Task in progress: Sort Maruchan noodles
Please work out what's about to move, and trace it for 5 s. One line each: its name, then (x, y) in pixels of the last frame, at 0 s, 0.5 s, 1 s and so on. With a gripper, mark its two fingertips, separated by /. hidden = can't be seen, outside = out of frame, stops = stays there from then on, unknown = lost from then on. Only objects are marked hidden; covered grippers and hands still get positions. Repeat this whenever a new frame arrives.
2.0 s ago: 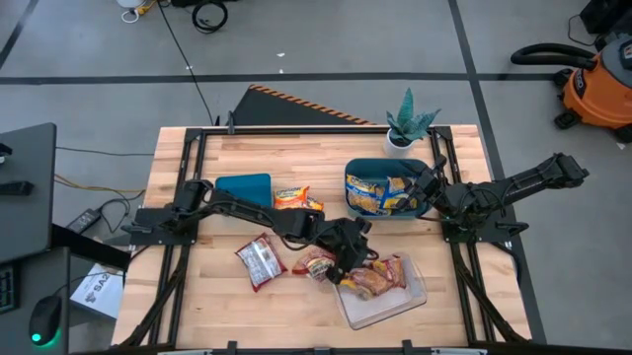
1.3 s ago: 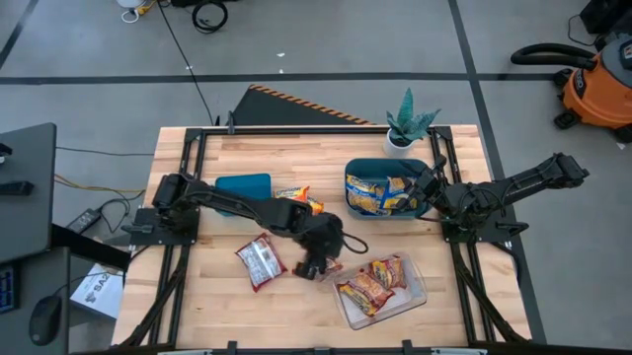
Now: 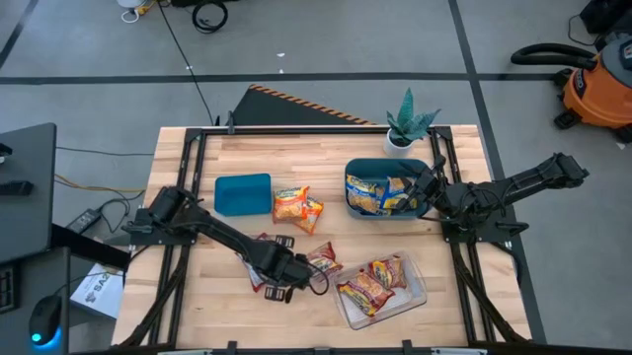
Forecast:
red noodle packet: (261, 261) (274, 258) (297, 252) (319, 246) (335, 263) (349, 278) (354, 285) (350, 286) (354, 287) (360, 289) (359, 292)
robot's left gripper: (288, 266)/(286, 277) (284, 274)/(284, 275) (298, 264)/(298, 264) (329, 241)/(329, 242) (364, 271)/(364, 271) (370, 289)/(369, 290) (366, 281)/(366, 282) (365, 270)/(360, 278) (345, 257)/(340, 267) (363, 273)/(357, 282) (362, 258)/(357, 267)

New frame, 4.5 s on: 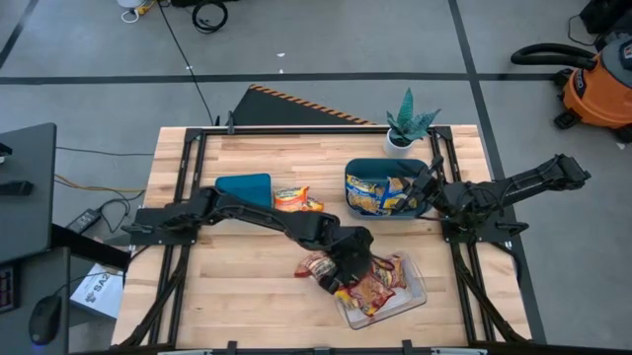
robot's left gripper: (363, 273)/(357, 282) (362, 258)/(357, 267) (361, 280)/(354, 288) (361, 280)/(353, 288) (359, 278)/(353, 285) (367, 286)/(360, 293) (364, 276)/(358, 284) (330, 256)/(326, 265) (309, 257)/(306, 266) stops

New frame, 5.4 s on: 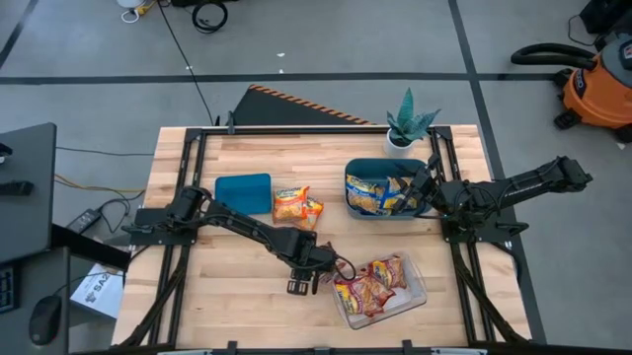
red noodle packet: (318, 263) (327, 256) (337, 248) (349, 245) (368, 261) (387, 277) (393, 281) stops
robot's left gripper: (310, 264)/(308, 273) (311, 262)/(310, 267) (312, 251)/(312, 251) (347, 241)/(347, 242) (387, 262)/(387, 263) (390, 263)/(389, 266) (384, 245)/(381, 255) (320, 214)/(320, 224) (310, 212)/(307, 221) (308, 212)/(304, 221) (304, 211)/(303, 214)

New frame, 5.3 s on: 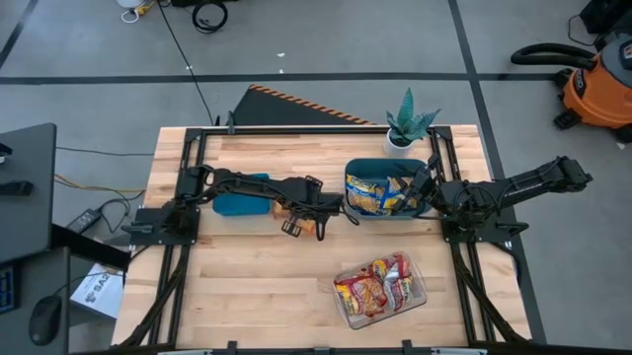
orange noodle packet: (287, 201) (268, 197) (249, 192) (229, 187) (235, 191) (240, 193) stops
orange noodle packet: (304, 213) (304, 213) (304, 213) (304, 213) (304, 213) (304, 213) (304, 213) (304, 213) (302, 213) (296, 211) (284, 205)
robot's left gripper: (304, 207)/(304, 208) (296, 186)/(296, 186) (259, 184)/(259, 184) (252, 188)/(252, 188) (257, 202)/(256, 203) (268, 190)/(264, 197) (317, 204)/(315, 212) (326, 202)/(325, 209) (319, 204)/(318, 210) (319, 205)/(319, 205) (303, 199)/(303, 199)

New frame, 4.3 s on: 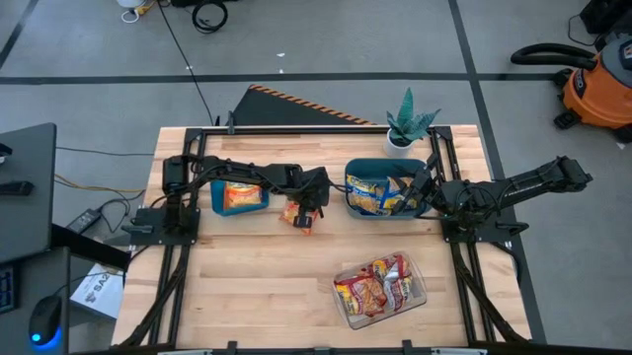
orange noodle packet: (301, 213) (289, 207) (276, 201) (265, 193) (253, 189) (243, 192) stops
robot's left gripper: (318, 207)/(318, 208) (315, 199)/(315, 199) (291, 198)/(291, 198) (280, 171)/(280, 171) (263, 176)/(263, 176) (252, 181)/(252, 181) (247, 172)/(252, 176) (253, 179)/(256, 184) (266, 176)/(267, 180) (266, 174)/(266, 177) (255, 183)/(255, 183)
robot's right gripper: (387, 170)/(392, 164) (388, 170)/(392, 164) (388, 170)/(392, 165) (387, 171)/(391, 166) (387, 173)/(391, 168) (387, 172)/(390, 167) (387, 172)/(390, 167) (390, 171)/(394, 165) (395, 182)/(396, 178) (411, 179)/(412, 175) (413, 172)/(414, 169)

